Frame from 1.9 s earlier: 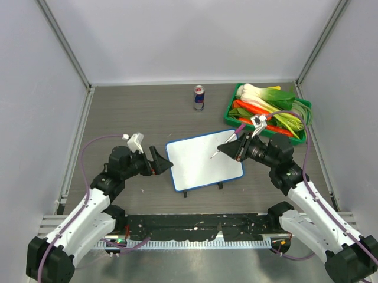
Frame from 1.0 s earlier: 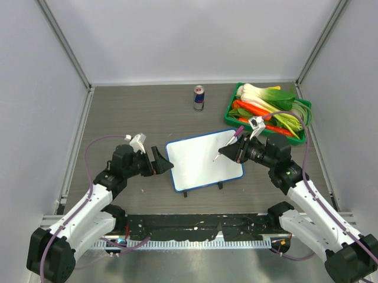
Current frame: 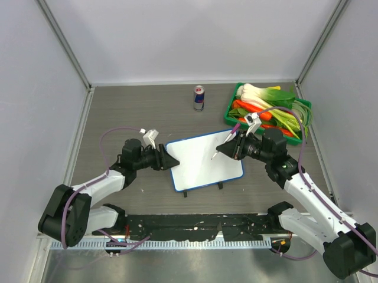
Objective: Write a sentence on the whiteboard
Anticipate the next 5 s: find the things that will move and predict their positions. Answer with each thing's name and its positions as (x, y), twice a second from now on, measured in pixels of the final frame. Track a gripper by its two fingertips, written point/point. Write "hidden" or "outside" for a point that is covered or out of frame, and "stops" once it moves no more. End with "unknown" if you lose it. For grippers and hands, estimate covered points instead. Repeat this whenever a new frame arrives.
white marker with magenta cap: (226, 141) (225, 139) (213, 140) (212, 136) (211, 136) (204, 133) (198, 132) (192, 133) (190, 134) stops
robot's left gripper: (173, 161)/(179, 162) (171, 164)/(176, 165) (169, 165)/(175, 166) (168, 165)/(176, 167) (165, 161)/(174, 163) (169, 163)/(175, 164) (173, 163)/(176, 164) stops
robot's right gripper: (218, 148)/(219, 147) (217, 145)/(219, 145) (206, 146)/(208, 145) (204, 144)/(206, 143) (204, 141)/(206, 140) (197, 140)/(198, 139) (190, 137)/(191, 136) (184, 137)/(186, 136) (184, 138)/(185, 137) stops

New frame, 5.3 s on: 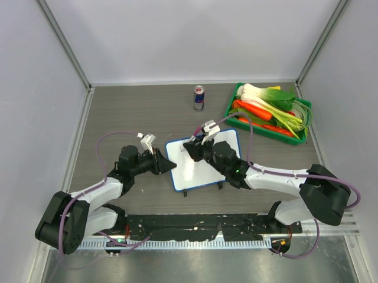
white marker with magenta cap: (190, 139) (193, 141) (194, 134) (193, 135) (192, 137) (194, 137) (196, 137) (197, 137) (197, 136) (197, 140) (198, 140)

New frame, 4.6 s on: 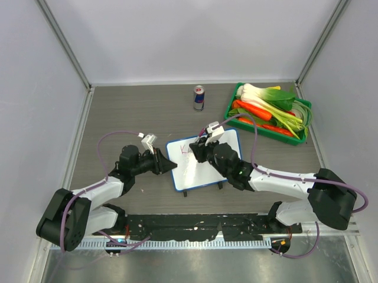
robot's right gripper: (192, 144)/(194, 143) (192, 144)/(194, 143) (191, 138)/(193, 138) (192, 139)/(194, 139) (194, 139)/(196, 138) (194, 141)/(196, 140) (195, 144)/(197, 144) (194, 142)/(196, 142) (195, 139)/(197, 138) (198, 142)/(200, 141) (200, 141)/(201, 141)

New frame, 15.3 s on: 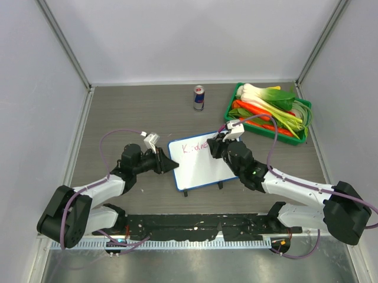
white marker with magenta cap: (215, 137) (217, 136) (221, 131) (221, 131) (220, 131) (221, 134) (221, 134) (221, 133) (225, 129) stops
robot's right gripper: (210, 140)/(212, 139) (212, 139)/(214, 139) (215, 134)/(217, 134) (215, 135)/(217, 134) (215, 135)/(217, 135) (215, 136)/(217, 136) (216, 137)/(218, 137) (214, 137)/(216, 137) (221, 132)/(223, 132) (219, 133)/(221, 133) (218, 134)/(220, 134)

